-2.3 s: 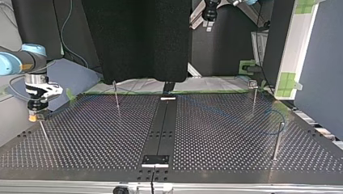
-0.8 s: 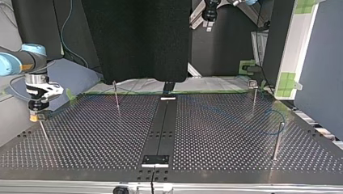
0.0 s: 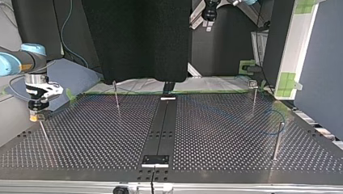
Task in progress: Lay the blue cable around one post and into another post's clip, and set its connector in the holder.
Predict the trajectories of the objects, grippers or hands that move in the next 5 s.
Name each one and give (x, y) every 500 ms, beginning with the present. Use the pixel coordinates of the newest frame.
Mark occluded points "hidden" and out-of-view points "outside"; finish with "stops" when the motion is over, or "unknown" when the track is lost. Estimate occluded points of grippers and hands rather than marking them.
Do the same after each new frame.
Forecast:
robot's left gripper: (206, 28) (206, 28) (206, 28) (206, 28) (206, 28) (206, 28) (206, 28) (207, 28) (210, 36) (208, 51) (208, 55)
robot's right gripper: (39, 115) (40, 115) (40, 115) (40, 115) (38, 115) (33, 112) (25, 105) (36, 107) (63, 101) (87, 97) (110, 90)

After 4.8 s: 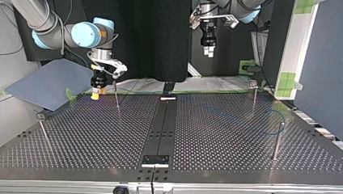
robot's left gripper: (208, 55) (209, 55) (211, 55) (213, 56) (215, 57) (213, 59) stops
robot's right gripper: (99, 94) (126, 84) (142, 75) (155, 61) (142, 64) (150, 63) stops

